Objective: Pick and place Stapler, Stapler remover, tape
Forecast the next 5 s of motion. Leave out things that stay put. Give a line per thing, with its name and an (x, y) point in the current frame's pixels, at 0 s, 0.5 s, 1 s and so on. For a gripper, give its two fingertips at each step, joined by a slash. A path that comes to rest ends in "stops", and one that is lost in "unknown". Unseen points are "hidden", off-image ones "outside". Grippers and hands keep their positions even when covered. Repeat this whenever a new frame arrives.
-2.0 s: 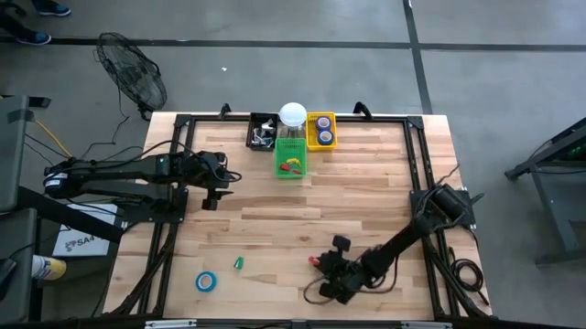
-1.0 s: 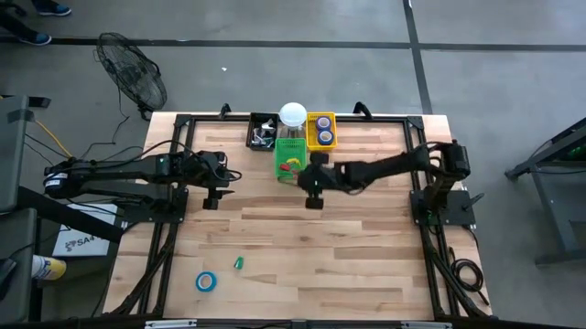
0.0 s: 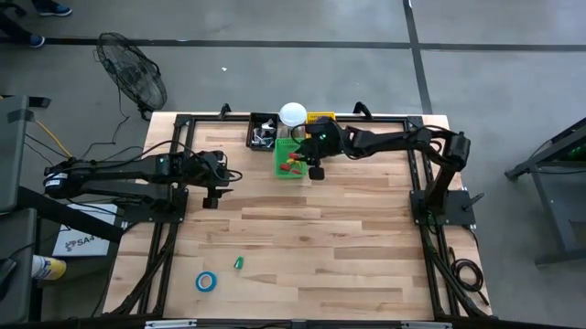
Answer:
robot's right gripper: (295, 159)/(295, 154) (293, 160)/(293, 155) (294, 161)/(294, 155) (292, 160)/(292, 152) (293, 161)/(293, 153) (293, 161)/(293, 153) (294, 158)/(294, 150) (299, 159)/(299, 150) (306, 168)/(306, 159) (318, 175)/(318, 166) (324, 176)/(324, 166)

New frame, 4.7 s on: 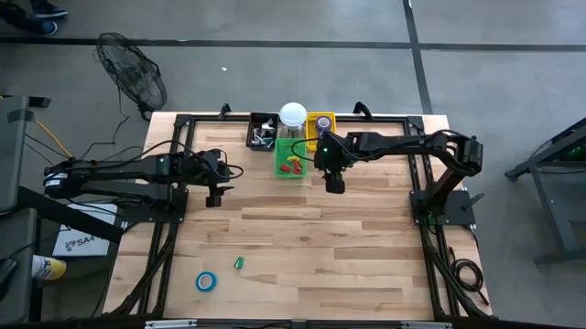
robot's left gripper: (233, 173)/(234, 186) (233, 174)/(233, 186) (234, 178)/(235, 190) (241, 200)/(241, 211) (240, 213)/(243, 224) (237, 221)/(242, 230) (235, 236)/(243, 244) (236, 248)/(246, 255) (237, 258)/(248, 264) (233, 259)/(245, 265) (234, 262)/(245, 267)
robot's right gripper: (323, 178)/(323, 168) (327, 177)/(327, 167) (336, 184)/(336, 173) (337, 191)/(336, 181) (340, 198)/(339, 188) (343, 203)/(341, 193) (344, 204)/(342, 193) (346, 210)/(343, 200) (349, 214)/(345, 204) (351, 221)/(346, 211) (351, 221)/(346, 211)

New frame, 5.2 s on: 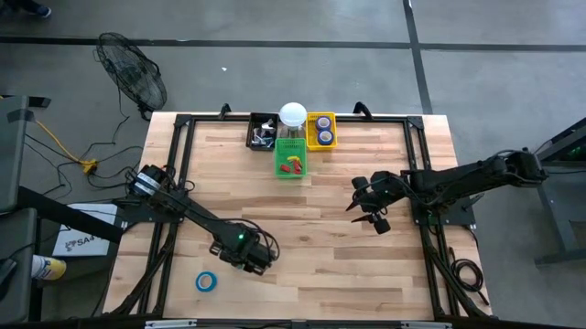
green wire connector: (239, 263) hidden hidden hidden hidden hidden hidden hidden hidden hidden (286, 160)
robot's left gripper: (234, 263)/(245, 268) (239, 265)/(244, 268) (244, 255)/(247, 258) (263, 209)/(265, 213) (278, 177)/(279, 181) (282, 164)/(282, 168) (282, 175)/(282, 178) (286, 147)/(286, 150) (288, 150)/(287, 156) (282, 149)/(280, 159) (265, 170)/(263, 181)
robot's right gripper: (351, 221)/(346, 211) (351, 221)/(346, 211) (351, 221)/(346, 211) (345, 214)/(341, 204) (342, 208)/(339, 198) (339, 199)/(338, 188) stops

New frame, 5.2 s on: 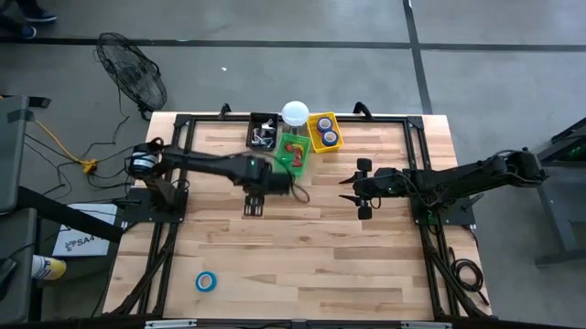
light blue tape roll: (206, 281) (206, 281) hidden hidden hidden hidden hidden hidden hidden hidden (266, 248)
robot's left gripper: (258, 182)/(257, 193) (248, 214)/(250, 226) (232, 248)/(237, 260) (217, 282)/(225, 292) (209, 285)/(218, 294) (207, 282)/(216, 290) (208, 284)/(217, 292) (214, 287)/(217, 290) (223, 283)/(225, 285) (242, 270)/(244, 272) (265, 257)/(266, 259)
robot's right gripper: (339, 195)/(339, 184) (339, 198)/(338, 187) (342, 202)/(340, 191) (344, 207)/(342, 197) stops

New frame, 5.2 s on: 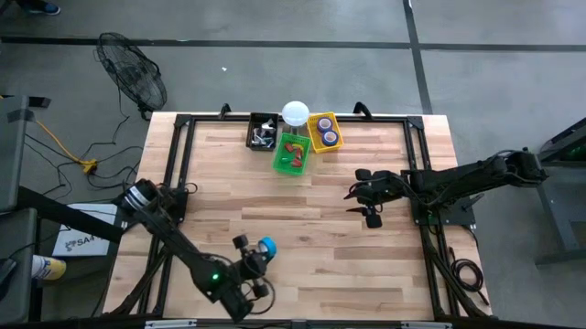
light blue tape roll: (266, 248) (287, 234) (307, 221) (321, 205) (324, 194) (326, 190) (328, 191) (328, 192) (328, 192) (329, 183) (329, 171)
robot's left gripper: (272, 252)/(273, 254) (300, 239)/(300, 242) (316, 227)/(316, 230) (324, 210)/(324, 213) (326, 198)/(326, 201) (329, 196)/(328, 198) (330, 197)/(330, 200) (330, 199)/(330, 202) (330, 199)/(330, 202) (330, 197)/(329, 202) (321, 178)/(321, 191)
robot's right gripper: (346, 210)/(344, 200) (345, 210)/(343, 200) (346, 210)/(343, 200) (345, 201)/(344, 190) (348, 194)/(347, 183) (342, 192)/(341, 181) (335, 193)/(334, 181) (329, 190)/(329, 178) (328, 186)/(328, 180) (328, 182)/(328, 180) (333, 161)/(333, 159)

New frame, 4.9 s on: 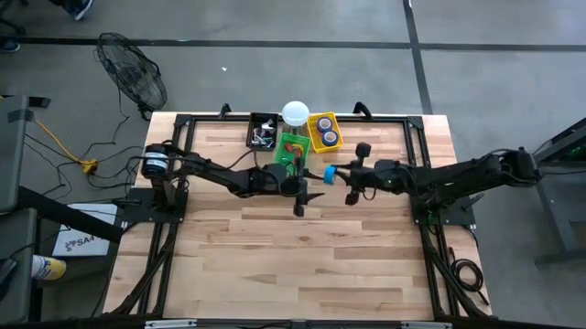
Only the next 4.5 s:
light blue tape roll: (330, 175) (325, 158) (320, 142) (317, 129) stops
robot's left gripper: (327, 182)/(326, 195) (302, 173)/(302, 185) (285, 173)/(285, 185) (280, 179)/(281, 191) stops
robot's right gripper: (331, 169)/(331, 167) (338, 139)/(339, 137) (324, 127)/(324, 125) (316, 123)/(316, 121) (315, 123)/(315, 121) (315, 124)/(314, 120) (315, 123)/(314, 116) (316, 122)/(315, 115) (316, 122)/(316, 115) (319, 115)/(319, 108)

